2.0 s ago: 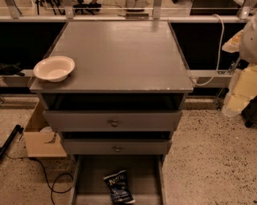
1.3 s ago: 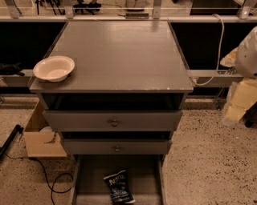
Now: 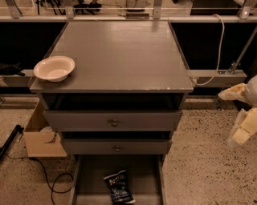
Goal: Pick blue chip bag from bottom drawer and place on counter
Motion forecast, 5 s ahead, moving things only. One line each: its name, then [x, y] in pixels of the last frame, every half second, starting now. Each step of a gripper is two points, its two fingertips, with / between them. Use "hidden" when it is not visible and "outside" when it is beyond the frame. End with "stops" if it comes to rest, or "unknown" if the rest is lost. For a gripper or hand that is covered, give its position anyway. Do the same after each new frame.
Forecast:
robot gripper with yellow fingers: [232, 145]/[219, 95] [226, 142]/[212, 94] [221, 143]/[209, 96] [215, 149]/[207, 106] [208, 167]/[202, 126] [199, 169]/[196, 132] [192, 170]/[192, 138] [179, 180]/[180, 149] [166, 190]/[168, 161] [166, 190]/[167, 162] [166, 189]/[167, 164]

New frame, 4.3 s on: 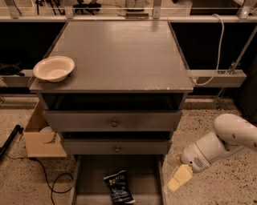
robot gripper with yellow fingers: [166, 191]/[167, 161] [166, 189]/[167, 163] [163, 190]/[164, 166] [158, 193]/[160, 168] [153, 196]/[155, 170] [146, 199]/[150, 178] [140, 196]/[148, 180] [135, 192]/[146, 181] [137, 193]/[145, 184] [138, 194]/[145, 186] [136, 194]/[143, 187]

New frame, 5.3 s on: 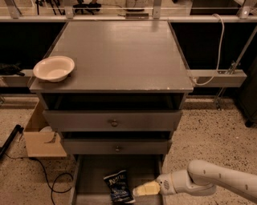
robot gripper with yellow fingers: [134, 193]/[141, 187] [129, 191]/[136, 187] [126, 191]/[133, 188] [122, 191]/[130, 187] [118, 189]/[126, 185] [115, 188]/[123, 183] [114, 186]/[122, 183] [113, 187]/[121, 184] [113, 187]/[121, 185] [112, 186]/[120, 184] [112, 184]/[119, 183]

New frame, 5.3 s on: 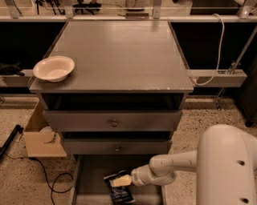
robot gripper with yellow fingers: [111, 184]/[118, 182] [110, 181]/[117, 181] [110, 181]/[116, 181] [110, 183]/[117, 184] [110, 187]/[116, 188] [109, 195]/[115, 194] [108, 197]/[114, 196] [110, 197]/[114, 196] [112, 196]/[114, 196] stops

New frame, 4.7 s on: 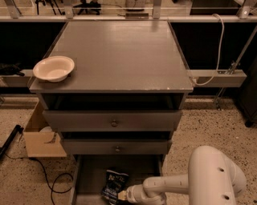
robot gripper with yellow fingers: [112, 196]/[114, 196] [112, 196]/[114, 196] [110, 197]/[114, 196] [108, 197]/[115, 195] [109, 196]/[116, 194] [111, 196]/[117, 194] [114, 196]/[120, 193] [113, 188]/[119, 187] [112, 185]/[118, 185] [110, 187]/[116, 186] [107, 186]/[114, 185]

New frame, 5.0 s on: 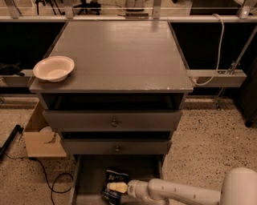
robot gripper with yellow fingers: [107, 186]/[114, 185] [105, 183]/[111, 184] [104, 182]/[111, 184] [104, 182]/[110, 184] [100, 183]/[106, 186] [96, 184]/[103, 188] [93, 185]/[101, 190] [93, 186]/[100, 190] [92, 186]/[100, 191] [93, 186]/[100, 190] [95, 186]/[101, 190]

